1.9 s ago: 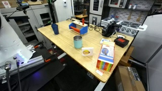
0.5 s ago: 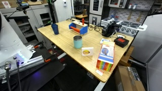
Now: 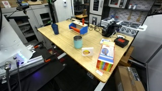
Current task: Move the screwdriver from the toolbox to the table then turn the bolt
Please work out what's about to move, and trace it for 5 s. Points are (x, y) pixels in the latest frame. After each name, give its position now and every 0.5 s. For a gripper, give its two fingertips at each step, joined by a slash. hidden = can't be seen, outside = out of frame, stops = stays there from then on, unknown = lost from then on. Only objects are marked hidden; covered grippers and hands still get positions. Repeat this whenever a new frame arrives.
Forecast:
red-handled toy screwdriver: (83, 23) (83, 23) (83, 23) (83, 23) (83, 23) (83, 23) (83, 23) (83, 23) (83, 23) (84, 21) (84, 20)
gripper: (85, 2)/(76, 2) (88, 11)/(80, 10) (88, 11)/(80, 10) (87, 16)/(81, 15) (87, 18)/(80, 17) (87, 18)/(81, 17) (86, 19)/(80, 17) (85, 21)/(80, 20) (84, 21)/(82, 21) (85, 20)/(83, 20) (86, 16)/(84, 16)

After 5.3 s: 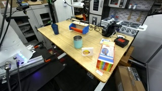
red-handled toy screwdriver: (85, 19) (82, 25) (78, 30) (79, 35) (80, 37) stops
gripper: (86, 16)/(84, 16) (83, 23)/(82, 23) (79, 30)/(78, 29) (79, 34)/(78, 31) (82, 33)/(79, 29) (85, 29)/(81, 26) (87, 18)/(82, 16) (88, 17)/(82, 16) (87, 18)/(81, 18) (84, 18)/(78, 17) (84, 17)/(78, 17)

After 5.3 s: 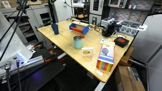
gripper: (84, 17)/(78, 17) (83, 18)/(77, 17) (80, 21)/(75, 20) (82, 23)/(77, 22) (81, 23)/(77, 22) (81, 23)/(79, 22) stops

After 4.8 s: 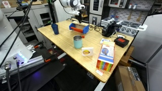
gripper: (81, 23)/(80, 23) (80, 22)/(79, 22) (80, 22)/(79, 23) (80, 22)/(79, 22) (80, 22)/(79, 22) (80, 22)/(79, 22) (80, 22)/(79, 22) (81, 21)/(78, 23) (81, 22)/(75, 23) (85, 22)/(78, 23) (85, 19)/(79, 18)

